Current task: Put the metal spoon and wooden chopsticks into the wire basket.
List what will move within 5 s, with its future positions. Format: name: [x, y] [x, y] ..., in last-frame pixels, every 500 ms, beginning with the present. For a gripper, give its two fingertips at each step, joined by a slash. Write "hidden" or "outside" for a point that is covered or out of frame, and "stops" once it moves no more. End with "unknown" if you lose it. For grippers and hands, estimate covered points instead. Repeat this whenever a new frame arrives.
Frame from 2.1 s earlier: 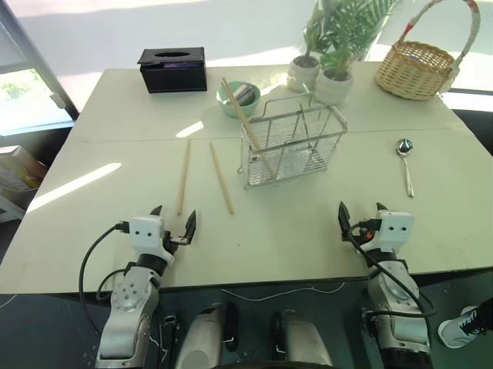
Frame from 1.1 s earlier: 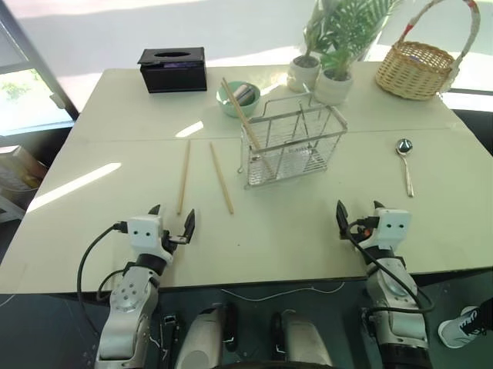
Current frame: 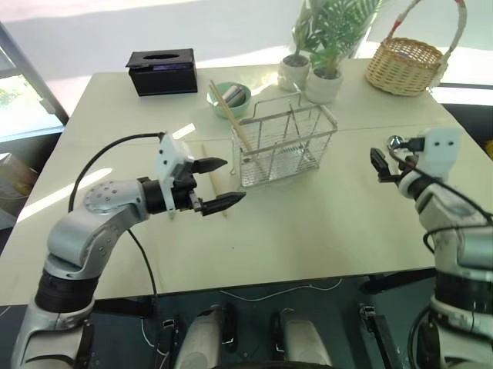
metal spoon: [398, 164] [398, 164] [398, 164] [398, 163] [394, 150] [379, 97] [355, 45] [328, 52] [318, 64] [308, 129] [310, 129]
left gripper: [228, 162]/[246, 194] [227, 155]/[250, 186] [217, 148]/[243, 177] [216, 144]/[243, 172] [216, 143]/[243, 172] [213, 143]/[240, 172] [213, 147]/[239, 176] [211, 148]/[238, 178] [209, 149]/[236, 178] [202, 146]/[230, 173] [176, 146]/[208, 161]
right gripper: [372, 148]/[405, 148] [381, 160]/[412, 159] [382, 166]/[411, 165] [385, 166]/[408, 165] [394, 157]/[399, 157] [376, 109]/[382, 109] [352, 48]/[357, 49] [323, 72]/[328, 73] [311, 83]/[317, 84] [313, 85]/[334, 89] [326, 94]/[349, 86]

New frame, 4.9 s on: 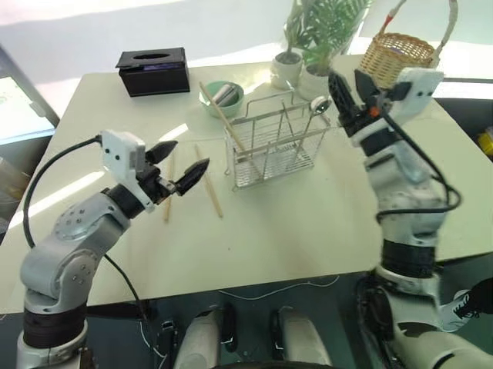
metal spoon: [308, 129] [318, 128] [321, 128] [327, 128] stops
wooden chopstick: [208, 181] [215, 179] [216, 178] [220, 177] [222, 177] [222, 177] [212, 177] [204, 177] [180, 115] [227, 68] [270, 65]
wooden chopstick: [169, 183] [176, 180] [178, 178] [182, 176] stops
left gripper: [178, 141]/[210, 158] [167, 165]/[200, 171] [183, 167]/[216, 169] [189, 169]/[223, 169] [199, 168]/[232, 166] [206, 173]/[237, 171] [207, 173]/[213, 173] [201, 174]/[206, 174] [177, 112]/[182, 112] [227, 49]/[233, 51] [272, 44]/[279, 46]
right gripper: [331, 72]/[357, 69] [306, 179]/[317, 155] [313, 208]/[320, 183] [308, 205]/[316, 182] [304, 202]/[313, 180] [304, 199]/[313, 177] [305, 197]/[315, 175] [310, 196]/[318, 175] [333, 178]/[343, 159] [352, 165]/[364, 147] [354, 159]/[368, 141]

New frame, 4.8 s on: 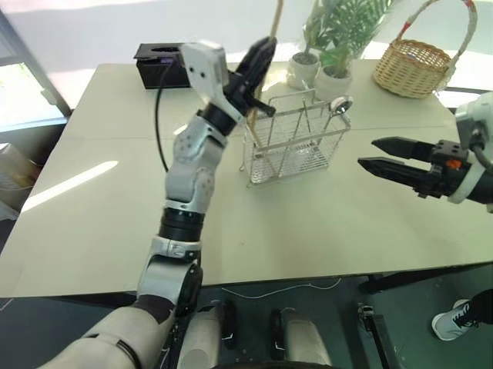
wooden chopstick: [267, 62] [274, 71] [277, 103] [278, 121] stops
wooden chopstick: [184, 176] [184, 176] [184, 176] [184, 176] [184, 176] [183, 176] [182, 175] [173, 176] [170, 163] [210, 93] [262, 35]
left gripper: [270, 36]/[277, 38] [275, 55]/[283, 58] [268, 59]/[294, 66] [178, 54]/[215, 56] [125, 99]/[159, 97] [142, 132]/[174, 130] [160, 165]/[188, 164] [164, 170]/[177, 169] [167, 154]/[173, 154] [208, 72]/[214, 72] [261, 8]/[267, 9]
right gripper: [357, 160]/[371, 142] [349, 158]/[365, 139] [347, 156]/[364, 137] [325, 168]/[337, 147] [303, 179]/[313, 156] [302, 179]/[312, 156] [301, 178]/[311, 157] [303, 177]/[314, 156] [306, 175]/[317, 154] [310, 168]/[323, 148] [315, 160]/[330, 141]

